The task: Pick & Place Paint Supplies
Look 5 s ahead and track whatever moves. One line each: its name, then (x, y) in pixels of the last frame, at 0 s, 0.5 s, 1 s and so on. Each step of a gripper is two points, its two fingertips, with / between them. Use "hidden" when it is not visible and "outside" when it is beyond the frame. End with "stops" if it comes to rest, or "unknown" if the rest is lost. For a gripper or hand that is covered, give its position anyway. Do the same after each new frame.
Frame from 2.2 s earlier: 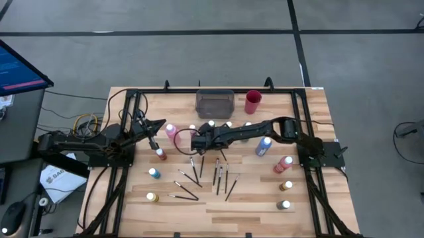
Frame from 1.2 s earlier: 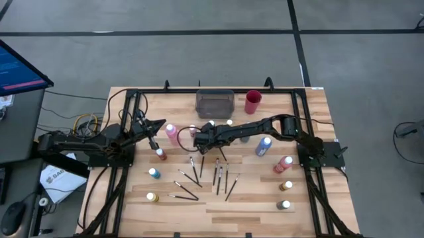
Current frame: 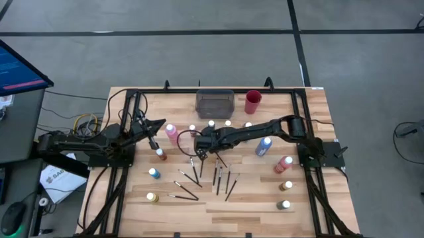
thin black paintbrush: (219, 157) (234, 128) (249, 99) (253, 97) stops
robot's right gripper: (210, 145)/(210, 145) (215, 111)/(215, 111) (246, 75)/(246, 75) (256, 76)/(256, 76) (254, 79)/(255, 78) (248, 82)/(254, 79) (234, 135)/(241, 133) (236, 165)/(244, 166) (235, 169)/(242, 170) (235, 174)/(243, 175) (236, 175)/(243, 176)

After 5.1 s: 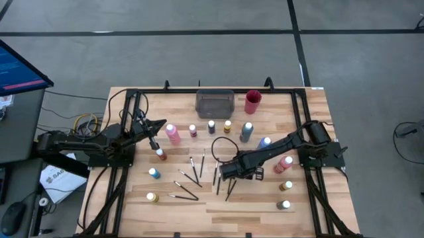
thin black paintbrush: (233, 187) (236, 189) (239, 183) (246, 137) (251, 99) (252, 96) (252, 100) stops
robot's right gripper: (237, 175)/(242, 175) (240, 176)/(240, 176) (242, 172)/(242, 172) (242, 119)/(242, 119) (264, 68)/(264, 68) (257, 72)/(257, 72) (258, 82)/(259, 82) (247, 84)/(254, 81) (238, 125)/(246, 123) (233, 157)/(242, 157) (227, 165)/(234, 164)

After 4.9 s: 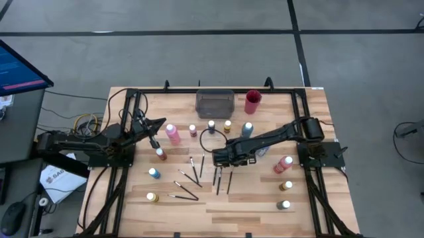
thin black paintbrush: (231, 179) (231, 179) (235, 179) (242, 154) (248, 123) (254, 92) (253, 99) stops
robot's right gripper: (228, 163)/(236, 162) (230, 167)/(234, 167) (233, 166)/(233, 166) (238, 127)/(238, 127) (260, 68)/(260, 68) (256, 71)/(256, 71) (257, 82)/(258, 82) (248, 84)/(255, 81) (230, 126)/(238, 124) (217, 158)/(226, 156) (216, 168)/(224, 166)

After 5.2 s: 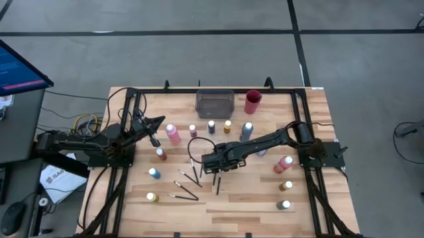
thick black paintbrush: (219, 180) (222, 184) (230, 189) (239, 195) (242, 199) (243, 199) (244, 200) (245, 200) (242, 196) (236, 178) (242, 137)
thin black paintbrush: (215, 172) (220, 170) (221, 167) (221, 161) (224, 156) stops
robot's right gripper: (217, 168)/(226, 167) (219, 171)/(226, 170) (224, 170)/(224, 170) (217, 156)/(218, 156) (226, 154)/(227, 153) (247, 186)/(256, 187) (247, 191)/(254, 193) (246, 189)/(249, 189) (244, 185)/(244, 185) (234, 171)/(234, 171) (240, 122)/(240, 122)

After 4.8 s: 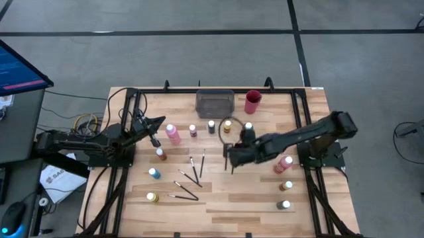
thick black paintbrush: (235, 159) (254, 102) (252, 90) (253, 97) stops
robot's right gripper: (235, 148)/(235, 148) (256, 90)/(256, 90) (257, 72)/(257, 72) (255, 80)/(255, 80) (254, 83)/(256, 82) (251, 87)/(258, 85) (232, 124)/(239, 122) (225, 146)/(234, 143) (224, 144)/(232, 141) stops

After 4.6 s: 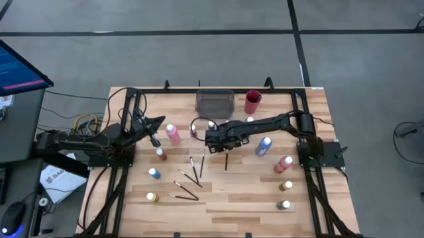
thin black paintbrush: (227, 157) (228, 157) (229, 157) (230, 159) (230, 143) (239, 103) (249, 92) (252, 98) stops
robot's right gripper: (222, 146)/(230, 144) (223, 145)/(231, 143) (225, 147)/(230, 146) (228, 150)/(228, 150) (222, 135)/(222, 135) (241, 72)/(241, 72) (251, 70)/(251, 70) (258, 78)/(258, 78) (252, 79)/(258, 77) (224, 112)/(229, 109) (204, 138)/(212, 135)

